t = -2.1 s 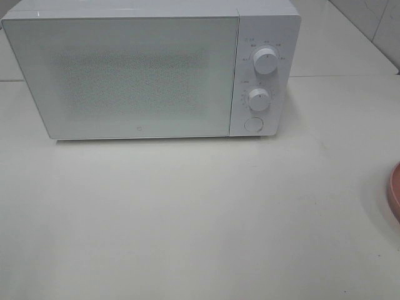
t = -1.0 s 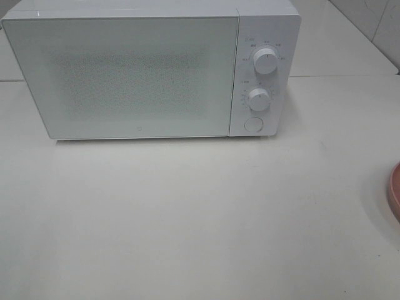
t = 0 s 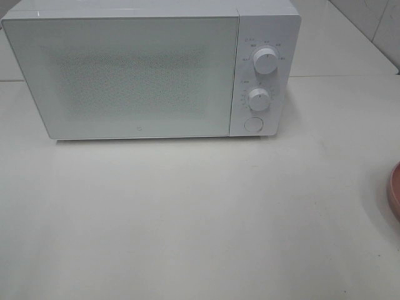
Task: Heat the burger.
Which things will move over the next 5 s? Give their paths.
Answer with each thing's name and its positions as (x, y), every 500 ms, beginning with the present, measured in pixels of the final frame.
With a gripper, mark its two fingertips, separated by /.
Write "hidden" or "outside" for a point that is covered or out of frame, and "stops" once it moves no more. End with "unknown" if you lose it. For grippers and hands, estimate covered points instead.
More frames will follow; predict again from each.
black robot gripper: outside outside (364, 69)/(369, 61) (334, 93)/(338, 86) (304, 118)/(308, 112) (287, 131)/(291, 126) (290, 128)/(295, 123) (294, 132)/(296, 126) (285, 142)/(284, 135) (272, 145)/(271, 139) (265, 142)/(264, 137)

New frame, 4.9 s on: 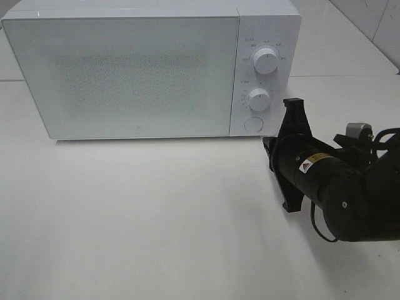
white microwave door: (130, 78) (130, 78) (130, 78) (130, 78) (130, 78) (126, 85) (102, 117) (57, 147) (31, 159) stops
black robot gripper: (266, 144)/(264, 139) (262, 134)/(261, 128) (251, 131)/(251, 126) (253, 127)/(252, 121) (253, 126)/(252, 121) (251, 126)/(250, 121) (250, 126)/(249, 121) (250, 126)/(249, 121) (249, 127)/(249, 122) (262, 136)/(261, 131) (271, 162)/(269, 157)

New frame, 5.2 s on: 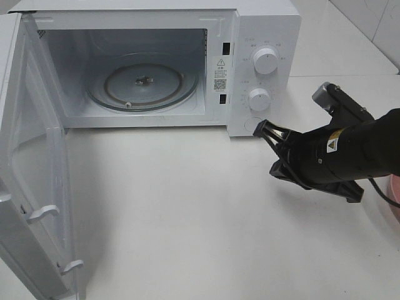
black robot gripper: (275, 173)/(273, 168) (314, 231)/(323, 230) (362, 224)/(378, 220) (385, 200)/(399, 195) (383, 200)/(399, 195) (374, 217)/(399, 204) (368, 226)/(399, 206) (374, 225)/(399, 208) (389, 221)/(398, 212) (395, 220)/(399, 212) (399, 221)/(399, 213)

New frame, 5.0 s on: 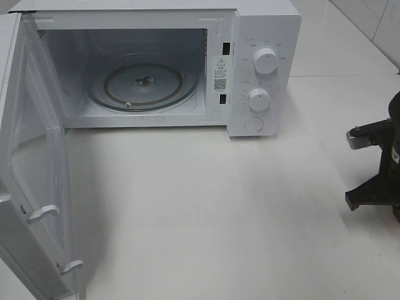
pink plate: hidden hidden hidden hidden hidden (399, 187) (399, 191) (398, 196) (392, 202) (372, 204) (356, 186)
burger: hidden hidden hidden hidden hidden hidden hidden hidden (393, 177) (372, 179) (351, 160)
black robot gripper: (399, 221)/(399, 213) (399, 212)/(399, 205) (399, 204)/(399, 196) (399, 209)/(399, 202) (399, 210)/(399, 202) (399, 208)/(399, 199) (399, 209)/(399, 198) (397, 210)/(398, 199) (392, 211)/(397, 198) (390, 207)/(397, 193) (376, 191)/(381, 177)

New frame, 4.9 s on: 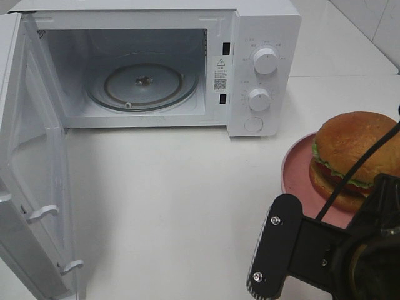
pink plate: (362, 187) (329, 182) (297, 180) (265, 178) (234, 177) (214, 168) (211, 163) (218, 162) (220, 159) (208, 146) (187, 125)
burger: (359, 161) (319, 153) (283, 152) (248, 151) (214, 151) (194, 142) (192, 137) (200, 136) (205, 133) (195, 121) (176, 102)
black robot gripper: (382, 193)/(388, 179) (350, 184)/(353, 170) (321, 179)/(323, 165) (292, 175)/(293, 161) (263, 171)/(263, 157) (247, 154)/(247, 140) (247, 142)/(247, 128) (256, 137)/(257, 123) (261, 131)/(262, 118) (248, 119)/(249, 107) (222, 99)/(223, 87)

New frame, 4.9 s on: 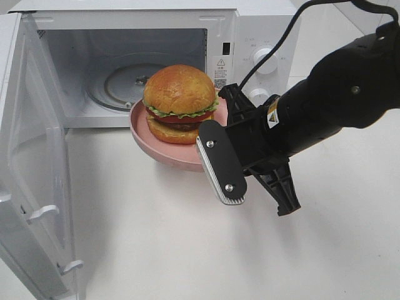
pink plate: (191, 127) (168, 116) (160, 106) (152, 95) (145, 86) (146, 81) (142, 83) (139, 84) stops
burger: (181, 104) (159, 94) (152, 83) (144, 73) (138, 64) (137, 61) (132, 62) (127, 64) stops
black robot gripper: (226, 102)/(227, 90) (204, 89)/(206, 77) (192, 80)/(193, 69) (180, 71)/(181, 61) (168, 64)/(169, 53) (159, 62)/(159, 52) (156, 65)/(156, 55) (152, 67)/(152, 58) (160, 85)/(162, 53) (172, 112)/(179, 48) (184, 144)/(204, 52)

